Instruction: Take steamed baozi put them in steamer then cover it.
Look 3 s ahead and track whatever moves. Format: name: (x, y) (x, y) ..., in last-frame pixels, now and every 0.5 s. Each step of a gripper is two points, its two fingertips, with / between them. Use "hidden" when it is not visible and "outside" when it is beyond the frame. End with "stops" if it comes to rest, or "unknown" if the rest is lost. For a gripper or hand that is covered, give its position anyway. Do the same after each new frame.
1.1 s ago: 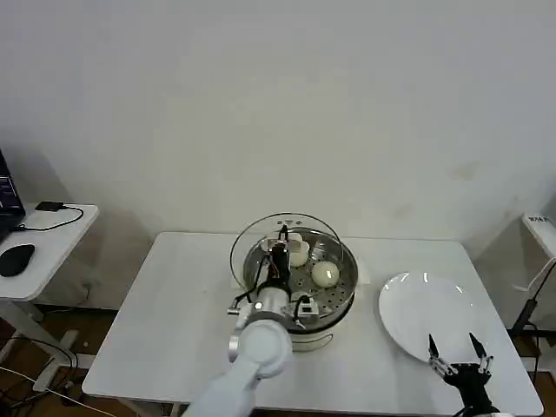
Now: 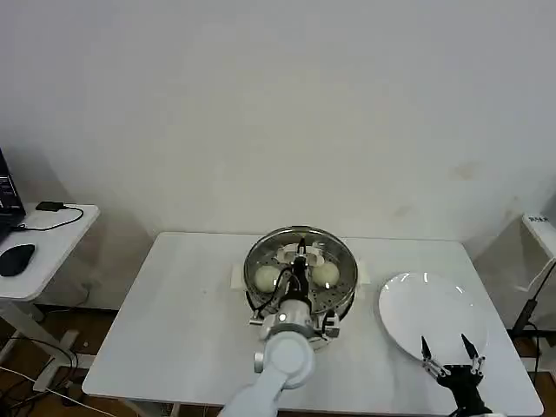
left gripper: (302, 238)/(301, 254) (302, 239)/(301, 255) (303, 237)/(302, 258) (301, 231)/(301, 264) (286, 237)/(296, 265) (240, 245)/(271, 268) (150, 304)/(192, 308)
right gripper: (422, 336)/(462, 334) (419, 337)/(459, 334) (416, 337)/(456, 335) (414, 338)/(453, 336) (412, 340)/(451, 336) stops

